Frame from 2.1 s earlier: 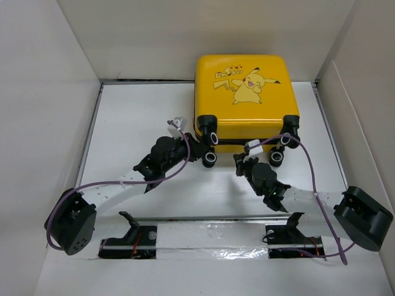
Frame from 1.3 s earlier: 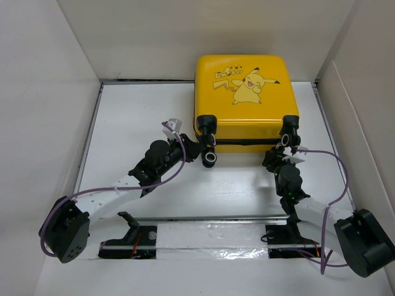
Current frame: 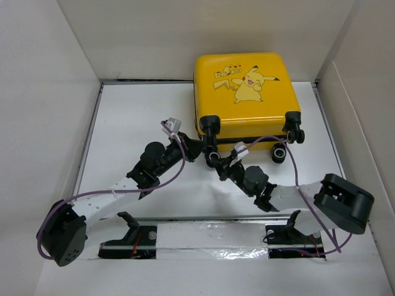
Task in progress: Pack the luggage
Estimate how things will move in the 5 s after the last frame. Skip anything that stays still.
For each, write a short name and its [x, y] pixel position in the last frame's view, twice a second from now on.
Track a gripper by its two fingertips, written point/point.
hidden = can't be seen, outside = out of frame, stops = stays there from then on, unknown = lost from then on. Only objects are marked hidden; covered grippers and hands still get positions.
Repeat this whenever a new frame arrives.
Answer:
yellow Pikachu suitcase: [246, 104] [246, 104] [246, 104] [245, 104] [245, 103] [245, 102] [245, 101] [245, 101] [245, 100] [243, 99] [233, 101]
robot's right gripper: [212, 158]/[212, 158] [284, 146]/[287, 146] [274, 147]/[282, 148] [274, 136]/[280, 137] [281, 130]/[289, 132] [282, 134]/[287, 135] [282, 136]/[287, 138] [280, 134]/[288, 136] [281, 131]/[284, 132] [279, 131]/[281, 132] [261, 142]/[262, 142]

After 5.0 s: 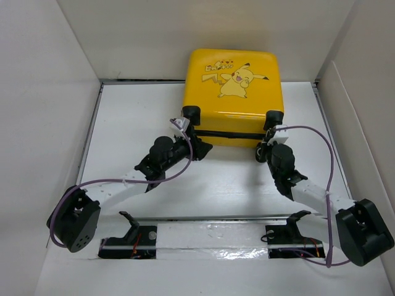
robot's left gripper: [205, 143]/[210, 144] [182, 132]/[198, 133] [181, 131]/[198, 132] [189, 126]/[198, 126] [192, 129]/[200, 129] [192, 130]/[201, 130] [195, 132]/[203, 131] [195, 132]/[203, 132] [194, 135]/[202, 134] stops
robot's right gripper: [261, 142]/[262, 142] [260, 146]/[265, 146] [261, 147]/[273, 148] [269, 148]/[276, 149] [260, 146]/[269, 146] [264, 144]/[265, 144] [235, 150]/[235, 150] [250, 146]/[254, 145] [264, 140]/[271, 142] [265, 139]/[277, 141] [273, 138]/[280, 140]

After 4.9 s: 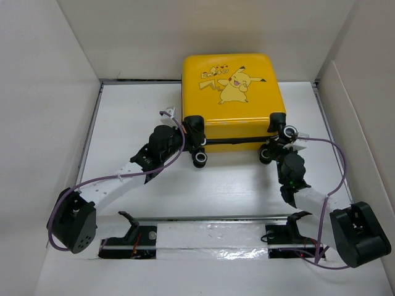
robot's left gripper: [195, 136]/[203, 135] [195, 136]/[203, 135] [195, 136]/[203, 135] [195, 135]/[203, 135] [196, 136]/[204, 135] [195, 136]/[203, 135] [199, 135]/[207, 135] [203, 138]/[211, 137] [200, 138]/[208, 137] [204, 139]/[212, 138] [218, 137]/[226, 135]
robot's right gripper: [272, 138]/[280, 140] [270, 138]/[277, 139] [266, 141]/[273, 141] [261, 143]/[269, 143] [263, 137]/[267, 137] [262, 135]/[263, 135] [203, 150]/[204, 150] [199, 162]/[199, 162] [192, 166]/[194, 164] [211, 154]/[221, 150] [219, 146]/[225, 143]

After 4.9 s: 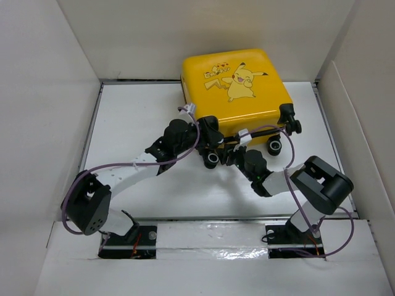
robot's left gripper: [214, 137]/[222, 136] [221, 137]/[229, 135] [219, 138]/[226, 136] [214, 133]/[220, 131] [213, 140]/[219, 138] [212, 141]/[219, 140] [210, 140]/[217, 139] [184, 137]/[188, 136] [194, 150]/[198, 151] [200, 146]/[201, 146] [200, 146]/[200, 146]
robot's right gripper: [217, 147]/[225, 143] [225, 143]/[225, 143] [204, 149]/[204, 149] [188, 152]/[194, 150] [203, 181]/[215, 170] [209, 146]/[228, 136] [204, 143]/[215, 135] [204, 143]/[214, 135] [205, 143]/[215, 135] stops

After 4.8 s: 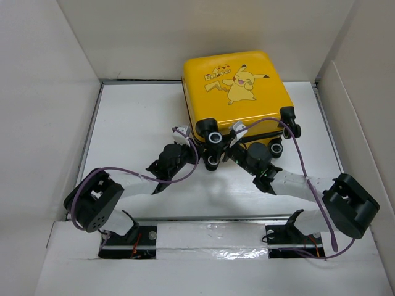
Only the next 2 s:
yellow Pikachu suitcase: [237, 103] [236, 105] [233, 109] [227, 114] [223, 118]
robot's left gripper: [201, 146]/[201, 146] [191, 143]/[191, 143] [180, 136]/[183, 135] [137, 125]/[149, 118] [133, 127]/[149, 123]
robot's right gripper: [206, 143]/[216, 135] [211, 150]/[221, 142] [204, 153]/[214, 145] [173, 165]/[187, 149] [212, 144]/[233, 126]

